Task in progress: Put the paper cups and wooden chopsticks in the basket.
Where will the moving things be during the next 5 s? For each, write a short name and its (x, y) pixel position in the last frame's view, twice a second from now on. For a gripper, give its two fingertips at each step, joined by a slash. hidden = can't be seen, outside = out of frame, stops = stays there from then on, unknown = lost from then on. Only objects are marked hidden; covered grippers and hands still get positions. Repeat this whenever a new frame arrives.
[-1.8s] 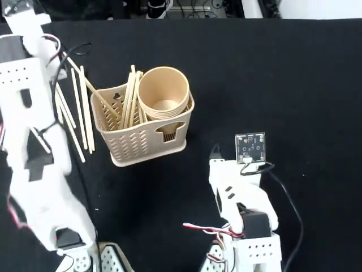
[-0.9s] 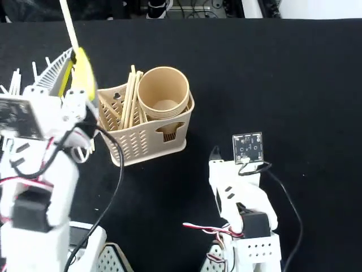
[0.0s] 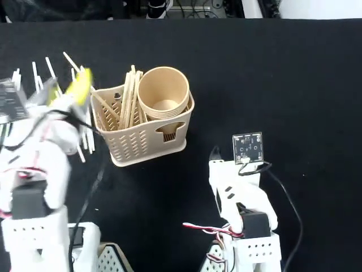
wooden chopstick: (79, 109) hidden hidden hidden hidden (51, 109) (53, 81) (59, 69) (103, 94) (123, 106) (123, 105)
wooden chopstick: (85, 113) hidden hidden hidden hidden (72, 113) (72, 113) hidden (72, 113) stops
wooden chopstick: (88, 108) hidden hidden hidden hidden (76, 118) (76, 118) hidden (76, 118) stops
left gripper: (55, 78)/(88, 69) (57, 87)/(81, 80) (58, 96)/(75, 92) (59, 105)/(68, 104) (52, 97)/(59, 96) (45, 88)/(50, 87) (48, 75)/(55, 74) (55, 68)/(64, 67) (82, 72)/(103, 70) (45, 73)/(73, 66) (25, 90)/(52, 79)

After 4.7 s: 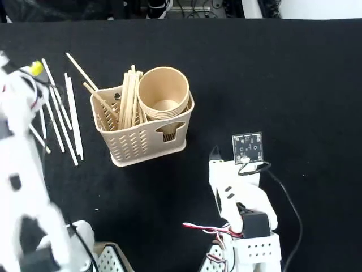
wooden chopstick: (63, 125) (63, 125) (61, 116) (49, 107) (38, 99) (34, 92) (35, 86) (102, 91) (125, 103) stops
wooden chopstick: (72, 113) (72, 113) (63, 113) (70, 114) (76, 114) stops
wooden chopstick: (76, 118) (76, 118) (78, 117) (80, 117) (82, 116) stops
wooden chopstick: (57, 94) (57, 94) (57, 94) (62, 93) (67, 93) stops
wooden chopstick: (51, 114) (51, 114) (45, 116) (44, 116) (44, 116) hidden hidden (44, 116) stops
left gripper: (11, 73)/(40, 62) (34, 101)/(60, 90) (42, 109)/(60, 104) (33, 96)/(45, 92) (23, 83)/(30, 80) (23, 75)/(30, 73) (29, 71)/(38, 70) (96, 83)/(108, 79) (33, 71)/(64, 61) (36, 90)/(61, 81) (56, 105)/(76, 99)

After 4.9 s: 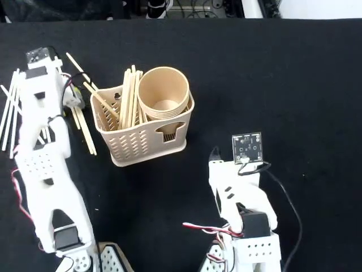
wooden chopstick: (79, 114) hidden (55, 94) (53, 91) (57, 81) (66, 77) (87, 88) (111, 102) (121, 108) stops
wooden chopstick: (83, 116) hidden (56, 99) (54, 108) (73, 118) (92, 124) (94, 125) stops
wooden chopstick: (68, 92) hidden hidden (63, 100) stops
left gripper: (54, 104)/(78, 97) (61, 107)/(68, 105) (53, 91)/(59, 90) (46, 80)/(53, 78) (50, 71)/(57, 70) (56, 67)/(66, 63) (74, 77)/(87, 73) (42, 82)/(67, 74) (13, 95)/(40, 84) (3, 109)/(25, 97) (9, 114)/(25, 105)

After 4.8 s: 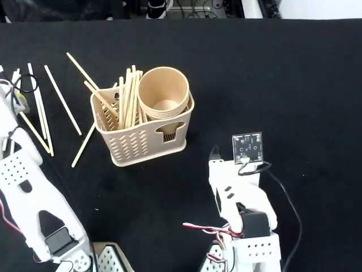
wooden chopstick: (25, 119) (25, 119) hidden hidden (37, 68) (73, 66) (102, 76) (102, 107) stops
wooden chopstick: (15, 116) (23, 115) hidden hidden (37, 76) (74, 75) (104, 85) (105, 118) stops
left gripper: (2, 114)/(23, 103) (18, 113)/(28, 108) (14, 107)/(21, 104) (16, 91)/(23, 88) (32, 69)/(40, 66) (70, 72)/(78, 70) (91, 76)/(105, 74) (42, 80)/(71, 73) (11, 93)/(37, 81) (20, 108)/(40, 99) (26, 112)/(39, 107)

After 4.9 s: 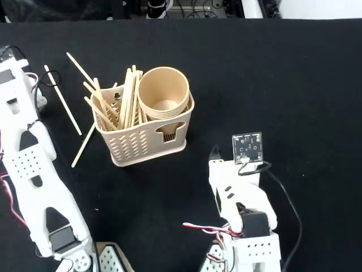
wooden chopstick: hidden hidden hidden hidden (32, 107) (41, 103) (57, 96) (81, 145) (106, 194) (131, 243) (131, 243)
left gripper: (26, 112)/(40, 107) (27, 113)/(37, 109) (28, 115)/(35, 112) (28, 108)/(34, 105) (25, 95)/(30, 92) (36, 94)/(45, 91) (60, 102)/(73, 98) (55, 121)/(73, 116) (50, 139)/(73, 134) (45, 158)/(74, 152) (60, 181)/(86, 175)
right gripper: (215, 146)/(218, 146) (215, 146)/(218, 146) (215, 146)/(218, 146) (215, 146)/(218, 146) (215, 146)/(218, 146) (215, 145)/(219, 144) (215, 142)/(220, 142) (213, 148)/(218, 147) (211, 154)/(215, 152) (208, 159)/(213, 158) (208, 159)/(213, 158)

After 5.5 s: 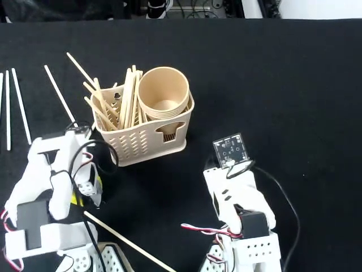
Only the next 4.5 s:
wooden chopstick: (131, 243) (131, 243) hidden hidden hidden hidden (142, 209) (129, 122) (117, 90) (112, 89)
left gripper: (75, 205)/(98, 198) (51, 196)/(76, 191) (39, 184)/(62, 179) (30, 173)/(50, 165) (22, 161)/(39, 152) (20, 159)/(36, 149) (21, 160)/(37, 150) (24, 164)/(40, 155) (25, 165)/(42, 157) (27, 164)/(44, 156)
right gripper: (208, 159)/(213, 158) (197, 165)/(202, 162) (176, 186)/(180, 183) (152, 211)/(155, 207) (128, 236)/(131, 231) (124, 230)/(127, 225) (125, 207)/(129, 201) (124, 147)/(134, 139) (112, 96)/(121, 91) (116, 94)/(140, 79)

